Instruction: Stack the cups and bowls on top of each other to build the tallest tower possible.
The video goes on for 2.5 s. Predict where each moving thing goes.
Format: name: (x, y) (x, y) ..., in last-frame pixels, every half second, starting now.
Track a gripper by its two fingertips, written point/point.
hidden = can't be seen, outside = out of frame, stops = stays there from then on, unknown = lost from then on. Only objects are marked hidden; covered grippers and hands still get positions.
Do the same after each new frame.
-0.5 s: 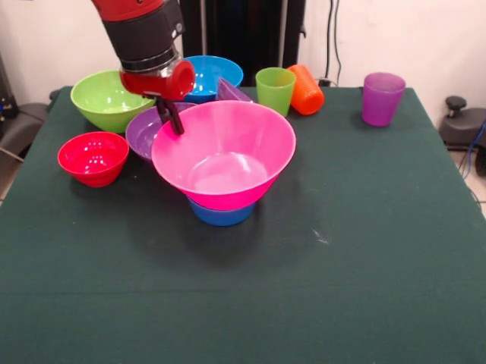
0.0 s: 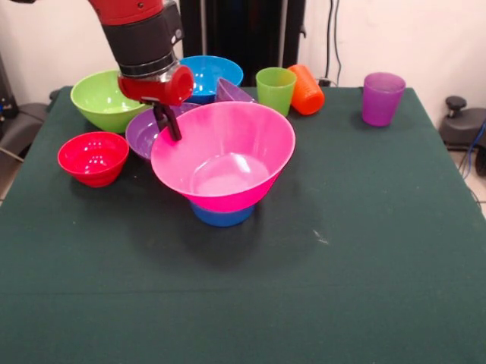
large pink bowl: (223, 156) (220, 153) (196, 143) (178, 138) stops
small blue bowl: (222, 199) (222, 199) (217, 195) (209, 190) stops
gripper: (175, 140)/(175, 140) (173, 136)/(173, 136) (148, 115)/(148, 115) (133, 108)/(133, 108) stops

